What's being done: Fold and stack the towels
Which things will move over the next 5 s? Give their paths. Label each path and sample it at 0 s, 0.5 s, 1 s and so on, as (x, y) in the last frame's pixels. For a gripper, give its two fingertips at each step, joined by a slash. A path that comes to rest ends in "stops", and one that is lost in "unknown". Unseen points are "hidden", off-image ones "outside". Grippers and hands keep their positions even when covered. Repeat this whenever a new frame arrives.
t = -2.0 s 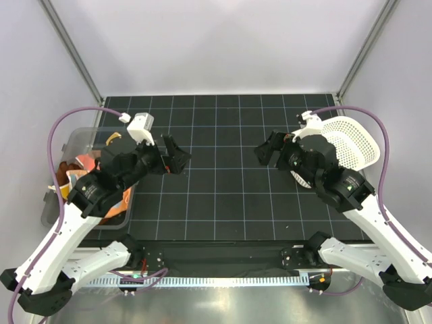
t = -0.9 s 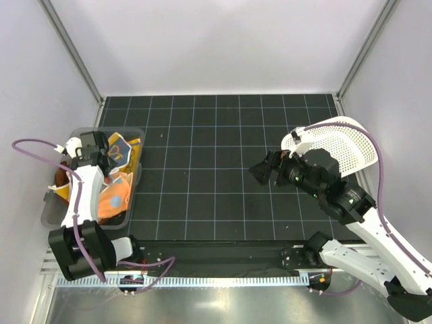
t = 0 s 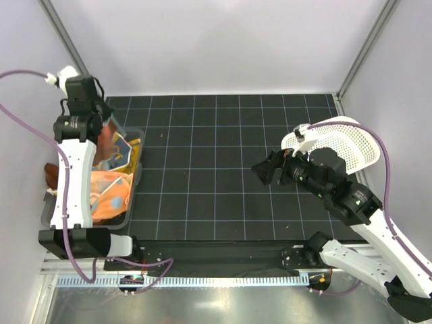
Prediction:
orange and brown bear towel: (99, 148) (170, 128) (214, 159) (213, 157) (211, 159) (207, 168) (201, 177) (199, 176) (199, 176) (199, 175) (199, 172)
robot's left gripper: (101, 110)/(101, 110) (193, 106)/(193, 106) (206, 120)/(206, 120) (209, 121)/(209, 121) (210, 122)/(210, 122) (207, 160)/(207, 160) (204, 155)/(204, 155) (190, 156)/(191, 155) (190, 156)/(192, 156) (189, 156)/(192, 155) (180, 151)/(191, 145)
robot's right gripper: (252, 166)/(273, 162) (251, 157)/(272, 153) (229, 162)/(242, 154) (218, 166)/(229, 155) (227, 150)/(227, 150) (237, 168)/(238, 168) (220, 180)/(229, 174) (213, 172)/(221, 165) (211, 165)/(218, 158) (210, 159)/(214, 154) (217, 148)/(217, 148)

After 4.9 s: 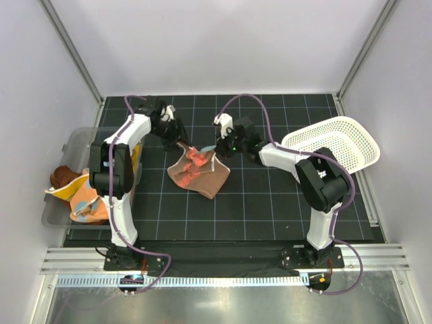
orange and brown bear towel: (199, 172) (199, 170) (202, 163) (202, 162) (206, 155) (209, 149) (225, 170) (225, 169) (224, 144) (230, 142) (221, 172)
robot's left gripper: (181, 151)/(192, 146) (175, 143)/(187, 139) (178, 137)/(189, 133) (184, 133)/(194, 131) (194, 134)/(194, 134) (188, 121)/(188, 121) (187, 153)/(187, 153) (193, 115)/(193, 115) (191, 93)/(191, 93) (198, 120)/(198, 120) (188, 110)/(188, 110)
robot's right gripper: (216, 150)/(216, 150) (222, 152)/(222, 152) (234, 145)/(234, 145) (234, 146)/(234, 146) (235, 145)/(235, 145) (245, 125)/(245, 125) (278, 154)/(278, 154) (259, 115)/(260, 115) (245, 94)/(245, 94) (260, 124)/(260, 124) (272, 119)/(273, 119)

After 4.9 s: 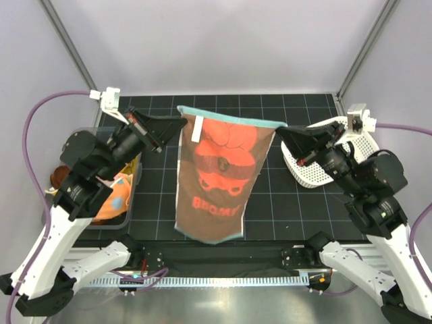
orange and brown bear towel: (220, 173) (227, 167) (219, 143) (221, 152) (222, 160) (221, 162) (221, 163) stops
robot's left gripper: (186, 116)/(186, 116) (188, 105)/(188, 105) (191, 106)/(191, 106) (192, 128)/(192, 128) (199, 154)/(199, 154) (197, 163)/(197, 163) (192, 172)/(199, 171) (190, 173)/(199, 171) (189, 190)/(196, 187) (183, 182)/(194, 179) (189, 191)/(196, 188)
robot's right gripper: (275, 125)/(275, 125) (245, 104)/(245, 104) (241, 102)/(241, 102) (246, 125)/(247, 125) (250, 144)/(250, 144) (251, 157)/(251, 157) (253, 164)/(257, 164) (255, 157)/(260, 158) (250, 182)/(255, 181) (253, 187)/(259, 186) (249, 178)/(255, 178)

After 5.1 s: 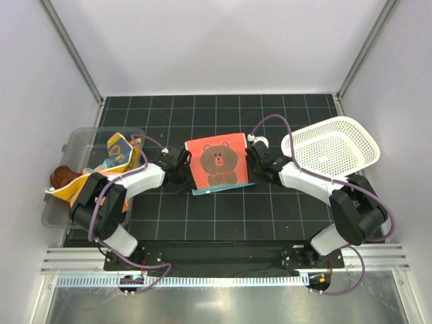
robot's left gripper: (191, 190)/(196, 188) (192, 189)/(195, 188) (194, 189)/(194, 189) (195, 194)/(195, 194) (196, 197)/(196, 197) (196, 204)/(206, 200) (185, 161)/(196, 156) (181, 162)/(190, 157) (174, 154)/(184, 150) (177, 155)/(188, 153) (179, 157)/(188, 155)
robot's right gripper: (249, 178)/(255, 177) (248, 178)/(254, 178) (248, 178)/(254, 178) (249, 180)/(255, 180) (250, 178)/(254, 178) (252, 180)/(259, 179) (237, 146)/(240, 146) (242, 143)/(245, 143) (239, 147)/(243, 147) (236, 132)/(244, 132) (233, 138)/(237, 138)

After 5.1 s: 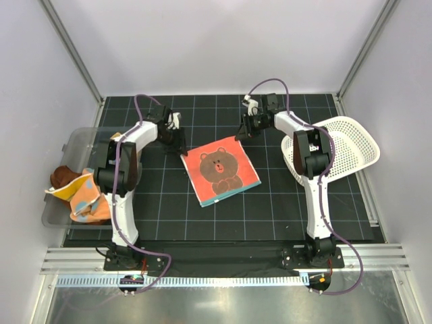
orange and brown bear towel: (220, 171) (217, 166) (214, 161) (214, 160) (214, 160) (214, 160) (214, 160) (214, 160) (214, 165) (214, 170) (214, 172)
robot's left gripper: (178, 156)/(187, 155) (184, 156)/(185, 156) (188, 137)/(188, 137) (188, 137)/(188, 137) (187, 137)/(187, 137) (187, 137)/(187, 137) (187, 137)/(187, 137) (185, 132)/(185, 132) (184, 146)/(184, 146) (182, 165)/(182, 165) (183, 173)/(183, 173)
robot's right gripper: (235, 139)/(237, 139) (237, 138)/(237, 138) (236, 140)/(237, 140) (240, 131)/(246, 131) (238, 130)/(243, 130) (238, 132)/(242, 132) (240, 134)/(240, 134) (245, 131)/(245, 131) (247, 145)/(247, 145) (246, 166)/(246, 166) (246, 174)/(246, 174)

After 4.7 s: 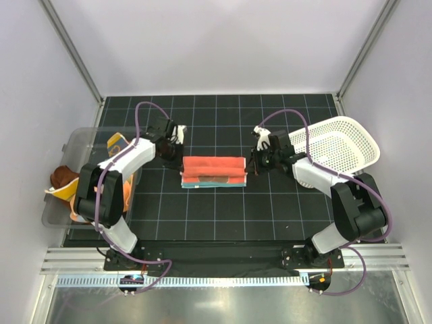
orange and brown bear towel: (214, 172) (214, 172) (214, 173) (214, 173) (214, 173) (215, 174) (215, 174) (216, 175) (246, 168) (275, 161) (292, 160)
robot's left gripper: (183, 170)/(183, 170) (173, 173)/(183, 174) (183, 170)/(193, 168) (181, 179)/(191, 176) (180, 171)/(191, 168) (176, 162)/(189, 159) (176, 172)/(189, 168) (176, 170)/(189, 165) (178, 169)/(190, 165) (181, 169)/(193, 165) (183, 170)/(195, 166)
robot's right gripper: (246, 170)/(246, 170) (246, 176)/(250, 176) (240, 172)/(244, 172) (243, 181)/(247, 181) (235, 182)/(240, 182) (236, 170)/(250, 172) (237, 174)/(249, 175) (243, 179)/(243, 179) (274, 171)/(274, 171) (300, 150)/(300, 150) (324, 144)/(324, 144)

